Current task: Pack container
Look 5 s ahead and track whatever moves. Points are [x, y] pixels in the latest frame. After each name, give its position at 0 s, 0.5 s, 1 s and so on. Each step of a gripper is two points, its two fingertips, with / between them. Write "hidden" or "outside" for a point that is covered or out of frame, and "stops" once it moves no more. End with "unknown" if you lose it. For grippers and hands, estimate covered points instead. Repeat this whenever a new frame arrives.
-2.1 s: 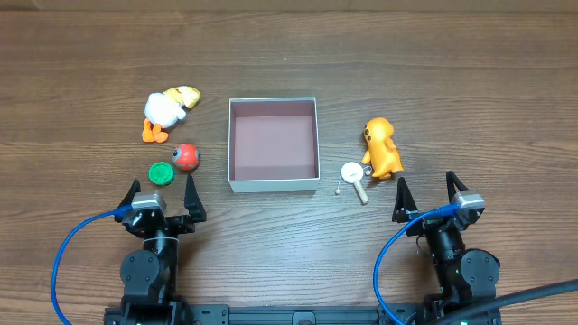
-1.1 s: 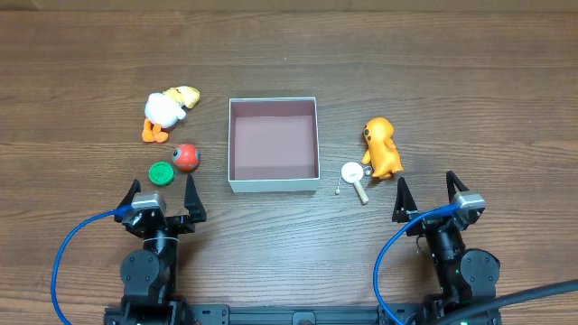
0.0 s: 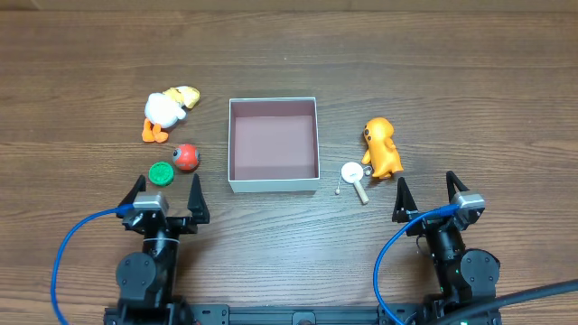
robot's left gripper: [145, 177]/[194, 175] [107, 154]/[167, 149] [147, 148]/[197, 149] [141, 165]/[188, 157] [135, 186]/[174, 165] [135, 182]/[172, 162] [133, 176]/[166, 158] [136, 187]/[172, 168] [137, 184]/[171, 165] [141, 187]/[170, 172] [146, 190]/[169, 178]

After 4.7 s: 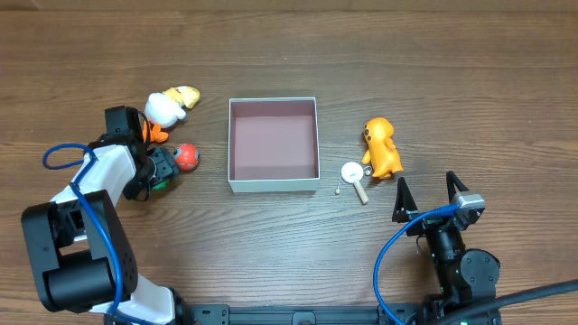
green round cap: [158, 177] [156, 179] [154, 175] [154, 175] [154, 175] [154, 175] [154, 174] [149, 162] [144, 152] [196, 130] [248, 114]
robot's left gripper: [142, 187]/[170, 172] [146, 191]/[167, 180] [137, 187]/[171, 169] [138, 182]/[169, 166] [137, 179]/[167, 163] [141, 180]/[167, 167] [143, 180]/[164, 170] [139, 165]/[158, 156] [134, 155]/[154, 145] [173, 112]/[197, 107] [238, 112]/[263, 113]

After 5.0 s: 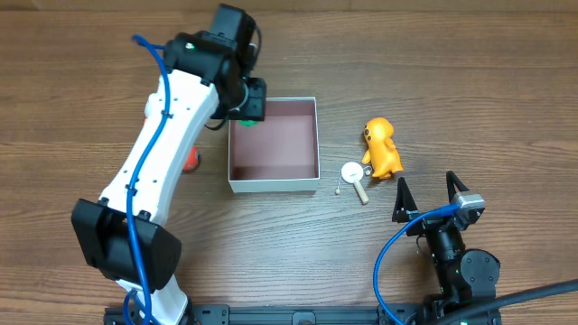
green round cap: [248, 114] [253, 126] [257, 139] [259, 150] [255, 156] [252, 164] stops
robot's left gripper: [238, 112]/[263, 113] [254, 118]/[278, 121] [254, 138]/[276, 140] [250, 148]/[271, 150] [245, 155]/[266, 158] [241, 163]/[265, 166] [239, 159]/[269, 162] [222, 108]/[257, 109] [145, 100]/[190, 89] [141, 95]/[186, 91] [139, 98]/[182, 96]

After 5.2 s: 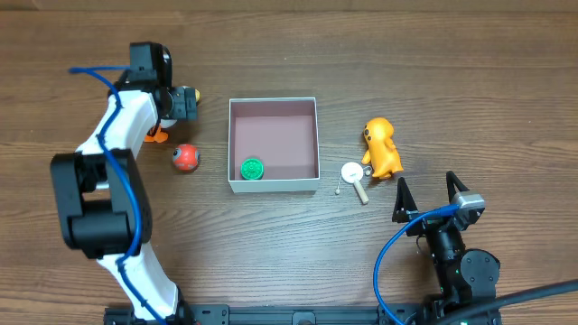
white and yellow plush duck: [169, 111] [168, 106] [167, 100] [195, 96] [230, 94] [251, 110] [271, 126] [272, 125] [273, 124] [273, 124] [270, 129]
robot's left gripper: [147, 107]/[188, 106] [158, 118]/[186, 118] [163, 106]/[167, 106] [154, 89]/[159, 88] [230, 111]/[234, 110] [271, 131]/[276, 131] [265, 137]/[269, 136] [254, 132]/[259, 132] [255, 123]/[259, 126] [261, 126]/[265, 129] [257, 133]/[262, 136]

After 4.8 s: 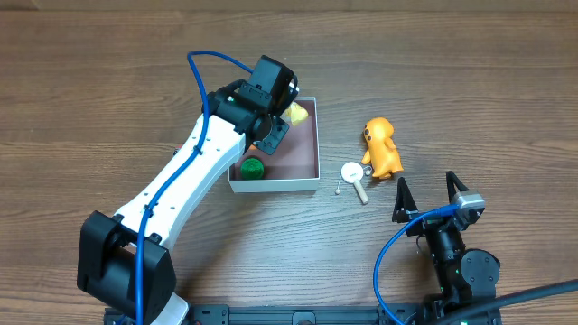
green round cap: [252, 168] [252, 168] [252, 168] [252, 168] [252, 168] [252, 168] [252, 168] [252, 168] [250, 170] [246, 175] [241, 180]
white and yellow plush duck: [273, 124] [267, 137] [262, 141] [259, 143] [257, 145] [255, 146] [255, 146] [255, 146] [254, 147] [251, 149] [248, 150]
white box with pink interior: [274, 144] [274, 144] [274, 144] [274, 144] [274, 144] [274, 144] [274, 144] [274, 144] [272, 145] [267, 148] [262, 150]
robot's left gripper: [260, 127]/[265, 130] [256, 148]/[261, 150] [251, 138]/[256, 138] [250, 153]/[255, 152] [238, 158]/[267, 150] [237, 157]/[266, 151] [239, 128]/[262, 125] [236, 120]/[275, 122] [247, 130]/[274, 138] [247, 143]/[247, 143] [245, 126]/[245, 126]

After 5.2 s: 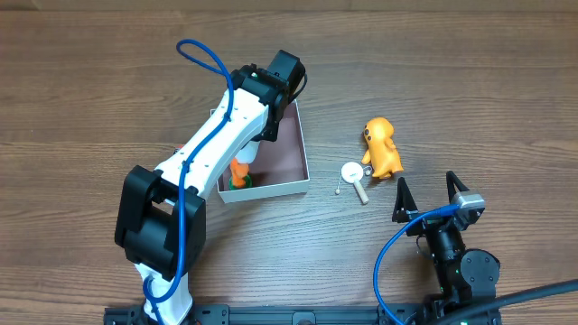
robot's left gripper: [243, 129]/[243, 129] [237, 140]/[237, 140] [244, 143]/[244, 143] [238, 145]/[238, 145] [218, 142]/[237, 133] [214, 142]/[242, 130] [186, 126]/[221, 112] [176, 135]/[224, 126] [164, 143]/[207, 124] [173, 162]/[210, 140] [182, 148]/[221, 133]

